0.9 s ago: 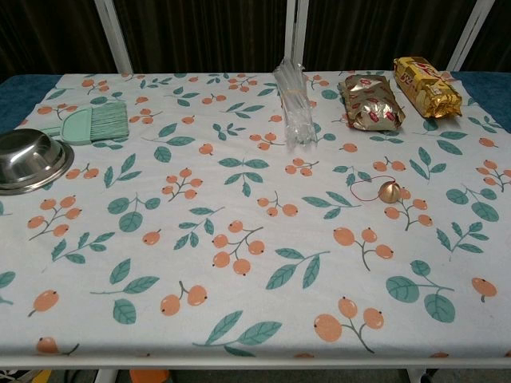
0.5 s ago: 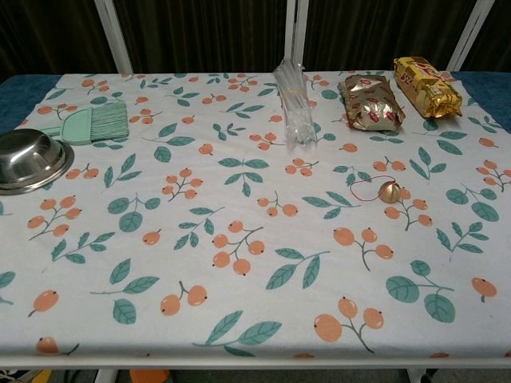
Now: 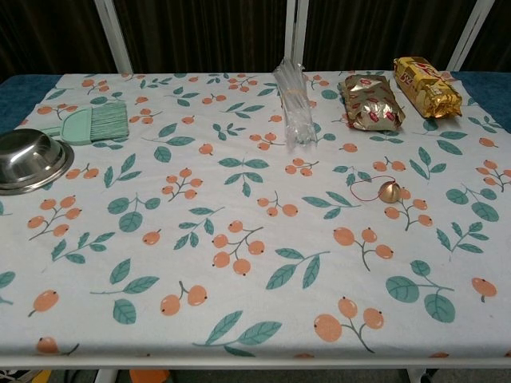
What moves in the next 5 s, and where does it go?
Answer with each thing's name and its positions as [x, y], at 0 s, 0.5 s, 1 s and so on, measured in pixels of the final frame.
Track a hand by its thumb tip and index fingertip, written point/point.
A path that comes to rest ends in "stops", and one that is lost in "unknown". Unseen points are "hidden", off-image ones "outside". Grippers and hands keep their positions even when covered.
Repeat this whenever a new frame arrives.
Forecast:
small golden bell with red string: [389, 191] [389, 191] [389, 191] [389, 191] [386, 190] [386, 190] [386, 190] [385, 190] [385, 187] [384, 170] [391, 163]
right robot hand: outside [458, 194]/[394, 113] [414, 203]/[354, 132] [403, 199]/[363, 157] [394, 191]/[370, 168] [391, 183]/[377, 170] [391, 183]/[381, 173] [391, 181]/[385, 178] [393, 178]/[387, 176] [395, 161]/[389, 160] [402, 154]/[396, 152]

